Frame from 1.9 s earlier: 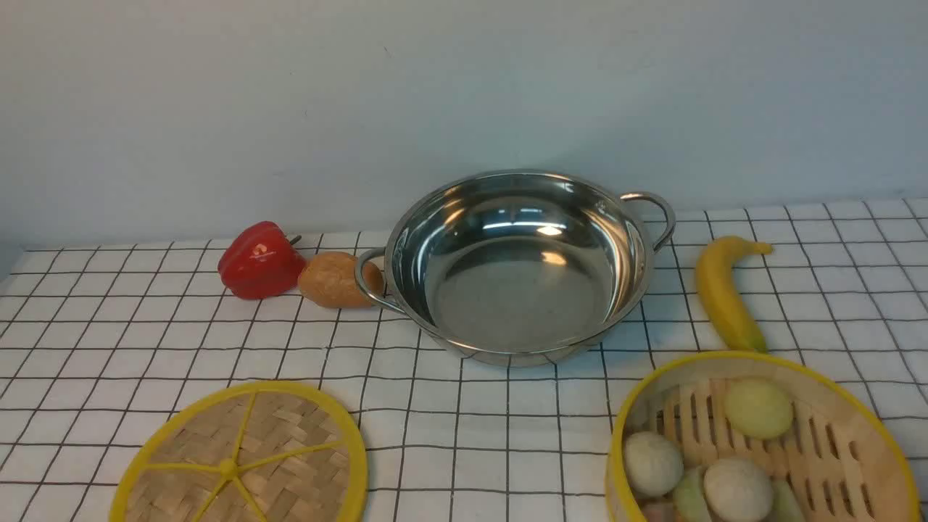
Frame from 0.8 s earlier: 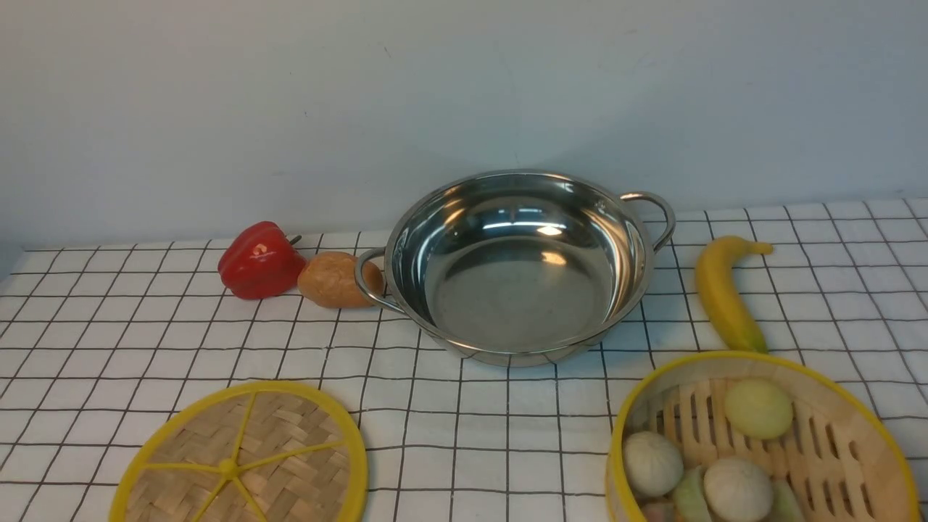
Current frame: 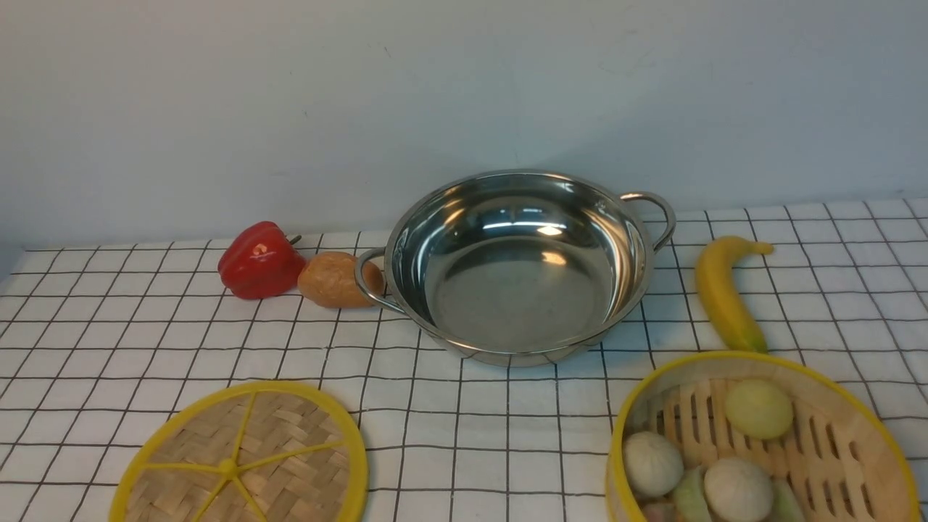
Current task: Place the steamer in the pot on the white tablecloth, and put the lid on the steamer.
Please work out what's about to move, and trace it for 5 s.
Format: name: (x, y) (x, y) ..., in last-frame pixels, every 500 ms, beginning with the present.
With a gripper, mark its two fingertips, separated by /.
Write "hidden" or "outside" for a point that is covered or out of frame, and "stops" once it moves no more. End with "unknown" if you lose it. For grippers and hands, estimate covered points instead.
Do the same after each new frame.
yellow-rimmed bamboo steamer with buns: (763, 473) (763, 473) (763, 473) (763, 473) (763, 473) (774, 459) (787, 442) (704, 261) (613, 232) (538, 239) (530, 249)
robot's left gripper: outside (18, 496)/(59, 495) outside/(12, 459) outside/(32, 469) (3, 479)/(39, 473) (8, 482)/(45, 477) (8, 482)/(45, 477) (9, 482)/(45, 477) (12, 484)/(49, 479) stops
robot's right gripper: outside outside outside (895, 447)/outside (868, 465)/(906, 457) (874, 480)/(900, 474) (903, 427)/(911, 425) (822, 235)/(830, 234) (627, 150)/(633, 148) (612, 204)/(617, 202) (606, 213)/(612, 211)

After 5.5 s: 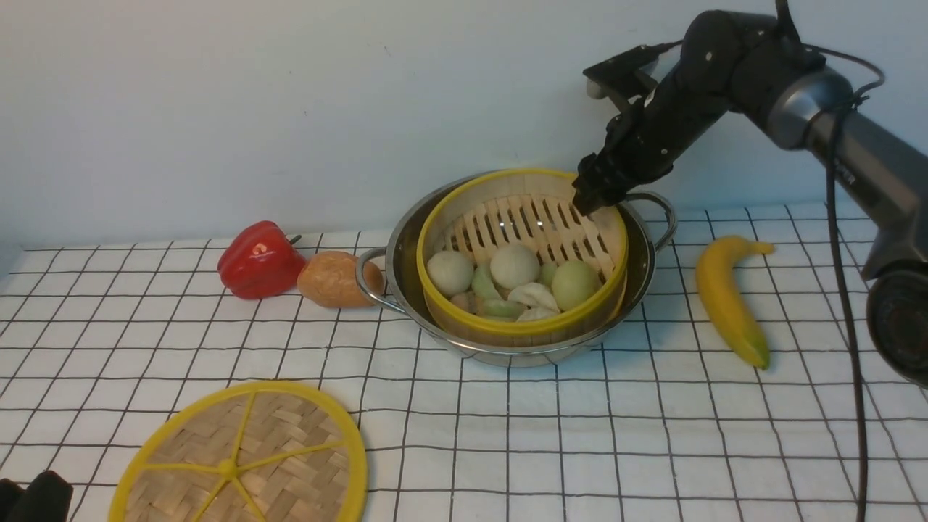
robot's left gripper: (18, 487)/(54, 482) (18, 487)/(54, 482) (18, 487)/(54, 482) (20, 487)/(55, 481) (20, 487)/(55, 481) (20, 487)/(55, 481) (20, 487)/(55, 482) (20, 487)/(55, 482) (20, 487)/(55, 482) (20, 487)/(55, 482) outside/(24, 464)
robot's right gripper: (578, 210)/(609, 195) (575, 194)/(595, 187) (549, 194)/(566, 189) (639, 2)/(639, 2) outside outside outside outside outside stops

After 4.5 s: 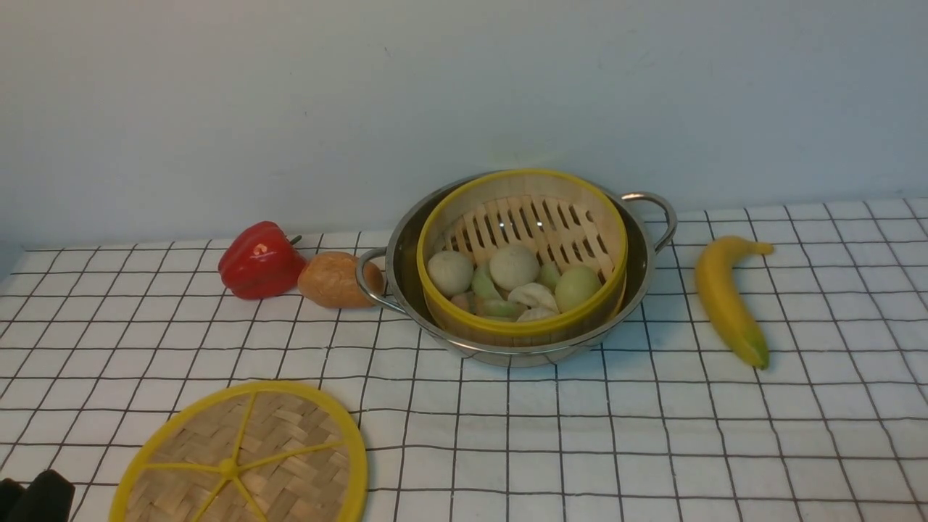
yellow-rimmed woven bamboo lid: (236, 474) (236, 474) (236, 474) (236, 474) (236, 475) (233, 480) (275, 441) (383, 337) (492, 232) (504, 232) (513, 227)
robot's left gripper: (20, 487)/(55, 482) outside/(24, 464) outside (154, 445)/(186, 446) (209, 450)/(234, 456) (212, 464)/(243, 470) (201, 378)/(213, 380) (328, 133)/(338, 137) (475, 199)/(480, 208) (500, 199)/(505, 208) (504, 193)/(509, 202)

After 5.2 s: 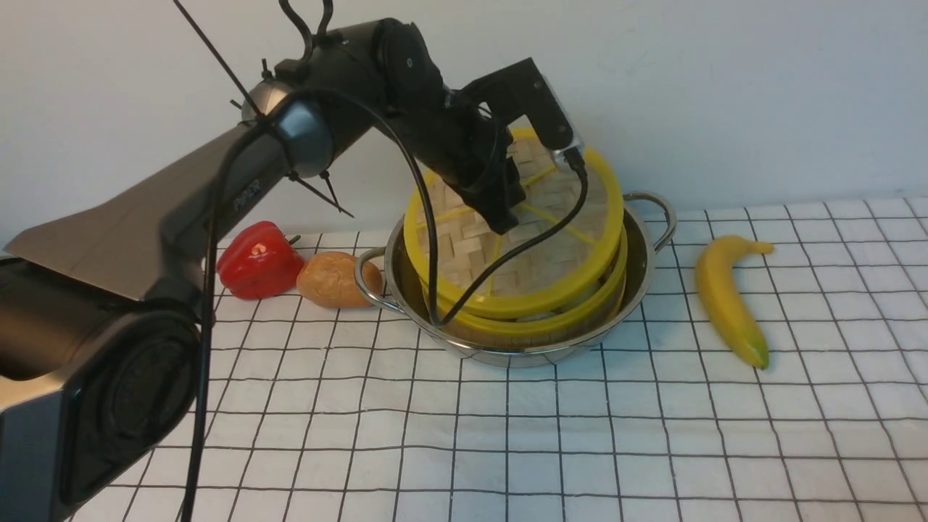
yellow-rimmed woven bamboo lid: (513, 223) (523, 233) (520, 237) stops
robot's left gripper: (511, 191)/(516, 200) (521, 198)/(526, 207) (513, 206)/(518, 215) (527, 212)/(531, 221) (518, 200)/(529, 223) (477, 24)/(537, 66) (475, 13)/(517, 34) (49, 256)/(78, 262) (43, 500)/(69, 502) outside outside

